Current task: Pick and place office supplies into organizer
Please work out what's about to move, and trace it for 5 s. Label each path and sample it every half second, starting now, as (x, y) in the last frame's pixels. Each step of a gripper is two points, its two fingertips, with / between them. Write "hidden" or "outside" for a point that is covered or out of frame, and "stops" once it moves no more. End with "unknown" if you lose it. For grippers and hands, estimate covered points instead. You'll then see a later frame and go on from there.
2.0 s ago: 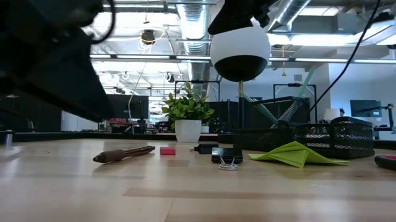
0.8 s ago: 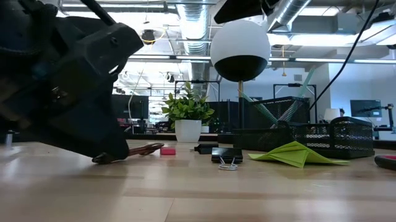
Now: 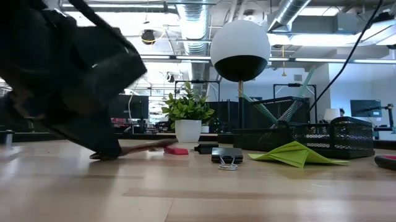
brown pen: (133, 149) (152, 51) (242, 38) (244, 74) (240, 70) (230, 60) (231, 54) (225, 54) (226, 55) (243, 83) (238, 96)
black mesh desk organizer: (301, 131) (301, 131) (301, 131) (301, 131) (301, 131) (301, 131) (299, 131) (282, 131) (279, 131) stops
robot's left gripper: (110, 154)/(111, 154) (132, 43)/(132, 43) (220, 34)/(220, 33) (225, 66)/(226, 66) (216, 64)/(217, 64) (209, 53)/(209, 53) (212, 47)/(212, 47) (198, 46)/(198, 46) (200, 37)/(200, 38) (219, 69)/(218, 69) (219, 74)/(218, 74)
robot's right gripper: outside outside outside outside (341, 69)/(341, 69) (322, 94)/(322, 94) (288, 108)/(288, 108) (277, 104)/(277, 104) (315, 101)/(315, 101) (334, 77)/(334, 77) (338, 78)/(338, 78)

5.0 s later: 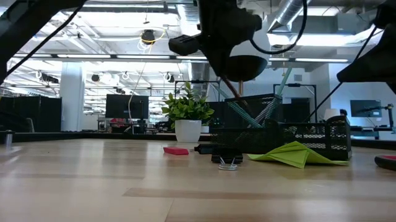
brown pen: (238, 96) (254, 94) (251, 105) (248, 116) stops
robot's left gripper: (219, 74)/(218, 74) (233, 72)/(230, 73) (235, 57)/(227, 64) (194, 23)/(195, 22) (165, 37)/(164, 41) (156, 44)/(159, 42) (164, 109)/(168, 106) (182, 133)/(193, 133) (169, 155)/(182, 158) (168, 151)/(181, 155) (166, 151)/(184, 148)
robot's right gripper: (338, 78)/(338, 78) (341, 79)/(341, 79) (342, 79)/(342, 79) (381, 69)/(381, 69) outside outside outside outside outside outside outside

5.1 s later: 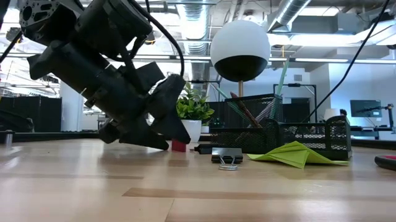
pink eraser: (179, 145) (179, 145) (179, 145) (190, 146) (198, 147) stops
robot's left gripper: (167, 149)/(187, 144) (170, 149)/(191, 137) (169, 152)/(190, 143) (180, 150)/(202, 138) (177, 146)/(201, 136) (182, 138)/(198, 140) (188, 140)/(198, 146) (188, 141)/(198, 147) (188, 140)/(199, 146) (199, 138)/(211, 141) (193, 142)/(203, 146)
robot's right gripper: outside (392, 70)/(392, 70) (393, 72)/(393, 72) (392, 73)/(392, 73) stops

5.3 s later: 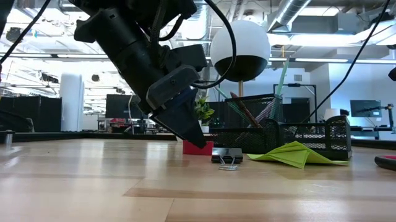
pink eraser: (198, 147) (198, 147) (198, 147) (198, 147) (198, 147) (203, 144) (220, 129) (246, 69) (237, 98) (245, 112) (246, 121)
robot's left gripper: (192, 142)/(203, 146) (192, 142)/(203, 146) (193, 144)/(201, 148) (192, 141)/(202, 147) (192, 142)/(197, 151) (193, 148)/(197, 151) (217, 130)/(218, 130) (249, 58)/(250, 57) (235, 100)/(235, 100) (240, 120)/(240, 121) (243, 123)/(244, 124)
robot's right gripper: (394, 75)/(394, 75) (394, 75)/(394, 75) (394, 75)/(394, 75) (394, 75)/(394, 75) (394, 75)/(394, 75) (394, 75)/(394, 75) (394, 75)/(394, 75) (394, 75)/(394, 75) (395, 75)/(395, 75) (393, 77)/(393, 77) outside

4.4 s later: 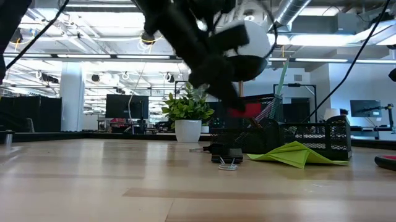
pink eraser: (245, 110) (245, 119) (248, 122) (243, 141) (241, 146) stops
large black binder clip: (227, 157) (227, 157) (227, 157) (227, 157) (227, 157) (227, 157) (227, 157) (227, 157) (227, 157) (233, 158) (186, 155)
robot's left gripper: (242, 110)/(242, 111) (243, 123)/(243, 123) (250, 112)/(254, 115) (239, 103)/(245, 107) (226, 97)/(232, 97) (185, 92)/(196, 95) (145, 44)/(157, 41) (160, 115)/(178, 110) (216, 136)/(240, 126) (216, 158)/(241, 151) (179, 161)/(196, 166)
robot's right gripper: (394, 76)/(394, 76) outside outside outside outside outside (395, 52)/(395, 52) (355, 94)/(355, 94) (352, 85)/(352, 85) stops

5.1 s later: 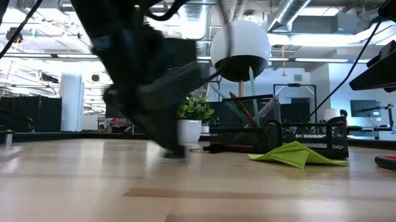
large black binder clip: (174, 154) (143, 151) (124, 150) (124, 150) (124, 150) (122, 149) (121, 149) (171, 119) (238, 109) hidden hidden
robot's left gripper: (161, 149)/(174, 156) (141, 125)/(150, 130) (104, 95)/(117, 93) (119, 105)/(134, 105) (111, 129)/(134, 133) (113, 145)/(136, 150) (118, 149)/(137, 154) (165, 120)/(181, 122) (234, 110)/(247, 110) (232, 124)/(247, 126) (226, 129)/(244, 131)

